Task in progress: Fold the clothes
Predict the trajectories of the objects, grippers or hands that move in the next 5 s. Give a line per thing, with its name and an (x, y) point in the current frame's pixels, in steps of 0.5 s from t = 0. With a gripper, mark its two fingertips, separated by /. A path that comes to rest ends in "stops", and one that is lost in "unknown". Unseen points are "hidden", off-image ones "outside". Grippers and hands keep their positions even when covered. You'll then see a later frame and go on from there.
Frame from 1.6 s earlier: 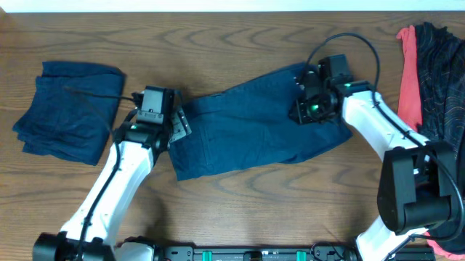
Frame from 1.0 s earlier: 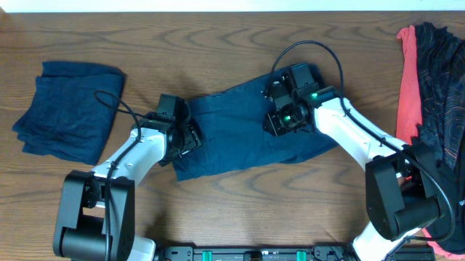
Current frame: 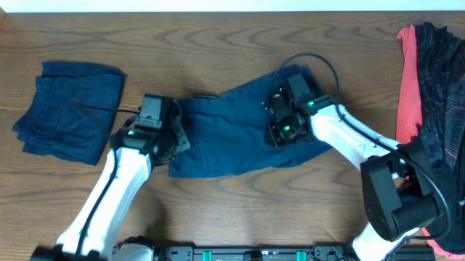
navy blue shorts: (251, 128) (243, 133) (243, 132) (250, 126) (247, 120) (250, 117) (257, 121) stops
robot's left gripper: (179, 144)/(180, 143) (191, 119)/(191, 118) (193, 113)/(194, 113) (193, 113)/(194, 113) (192, 96)/(193, 96) (226, 92)/(227, 92) (249, 103)/(249, 103) (249, 109)/(250, 109) (255, 113)/(258, 113) (244, 104)/(255, 104) (213, 111)/(226, 108)
robot's right gripper: (266, 140)/(272, 138) (226, 163)/(231, 160) (220, 166)/(228, 162) (285, 136)/(297, 134) (284, 140)/(294, 138) (262, 147)/(272, 145) (256, 151)/(266, 149) (287, 135)/(299, 135) (293, 128)/(304, 128) (299, 136)/(311, 136) (301, 103)/(314, 104)

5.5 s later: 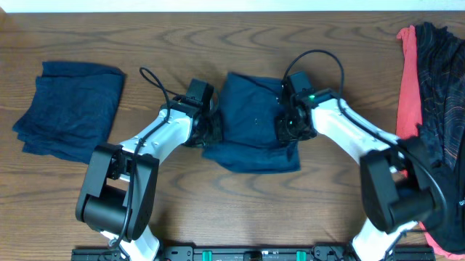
navy blue shorts: (256, 124) (253, 130) (253, 130) (253, 130) (252, 136) (253, 137) (253, 137) (253, 137) (253, 137) (251, 139) (248, 141)
robot's left gripper: (212, 140)/(219, 138) (220, 178)/(228, 177) (198, 101)/(216, 99) (200, 114)/(216, 115) (205, 164)/(216, 162) (206, 148)/(227, 145) (209, 120)/(226, 120) (219, 125)/(234, 126) (226, 124)/(239, 126) (230, 123)/(231, 123) (215, 131)/(216, 131)
robot's right gripper: (278, 137)/(290, 136) (285, 104)/(299, 103) (286, 112)/(301, 110) (271, 152)/(285, 148) (275, 128)/(290, 125) (281, 118)/(298, 115) (287, 125)/(304, 122) (302, 139)/(318, 140) (302, 146)/(318, 147) (301, 149)/(316, 149) (302, 149)/(315, 150)

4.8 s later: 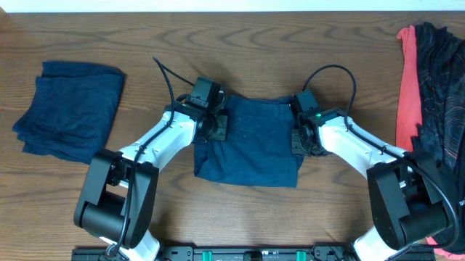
navy blue shorts: (249, 141) (246, 139) (246, 143) (246, 143) (246, 143) (247, 139) (160, 88) (98, 82) (73, 91) (62, 90) (47, 91)
folded navy garment: (70, 111) (70, 111) (70, 111) (70, 111) (70, 111) (70, 111) (70, 111) (63, 117) (52, 124) (43, 129) (38, 130)
robot's left gripper: (219, 131)/(220, 131) (208, 131)/(208, 131) (195, 138)/(208, 137) (180, 124)/(211, 121) (196, 131)/(221, 128) (217, 125)/(218, 125) (126, 78)/(127, 78) (50, 84)/(51, 84) (25, 116)/(26, 115) (21, 93)/(21, 92) (3, 97)/(3, 97)
robot's right gripper: (301, 148)/(315, 149) (304, 148)/(317, 150) (304, 148)/(317, 150) (303, 146)/(319, 148) (303, 145)/(320, 148) (301, 144)/(325, 148) (309, 123)/(336, 127) (311, 128)/(337, 132) stops

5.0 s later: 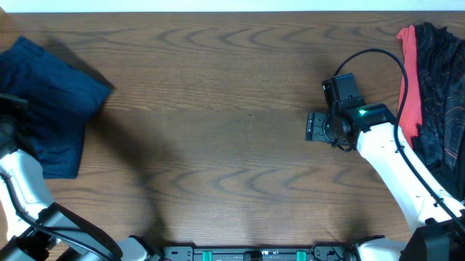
navy blue shorts: (47, 91) (40, 123) (38, 138) (33, 130) (21, 150) (20, 152) (20, 154) (20, 152) (38, 127) (83, 103) (95, 99)
folded navy garment: (38, 130) (35, 135) (28, 145) (25, 146) (20, 152) (19, 153) (19, 153) (20, 152) (38, 127) (82, 104) (93, 99)
robot's left gripper: (3, 97)/(3, 97) (5, 141)/(5, 140) outside outside outside outside outside (19, 164)/(20, 161) (35, 141)/(36, 139) (96, 104)/(97, 103) (88, 106)/(112, 84)

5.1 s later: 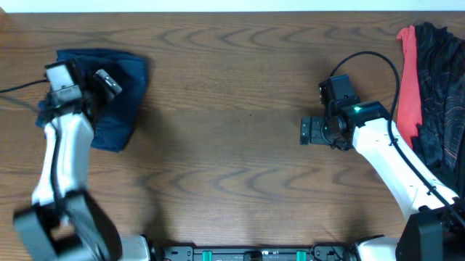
robot's left gripper: (83, 104)/(109, 82) (138, 127)/(175, 122) (128, 146)/(169, 143) (113, 152)/(158, 150) (114, 154)/(158, 152) (114, 154)/(158, 152) (114, 154)/(159, 153) (114, 154)/(159, 153) (114, 154)/(159, 153) (114, 154)/(159, 153) (112, 159)/(157, 157)
robot's right gripper: (305, 134)/(341, 137) (297, 111)/(331, 115) (329, 111)/(366, 122) (348, 136)/(388, 148) (348, 148)/(388, 160) (350, 148)/(390, 160) (342, 141)/(381, 140) (328, 148)/(367, 139) (325, 151)/(364, 142) stops

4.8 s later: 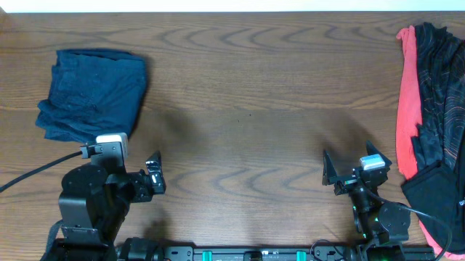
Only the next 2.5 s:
robot's left gripper: (114, 155)/(159, 153) (120, 171)/(162, 170) (131, 147)/(169, 147) stops

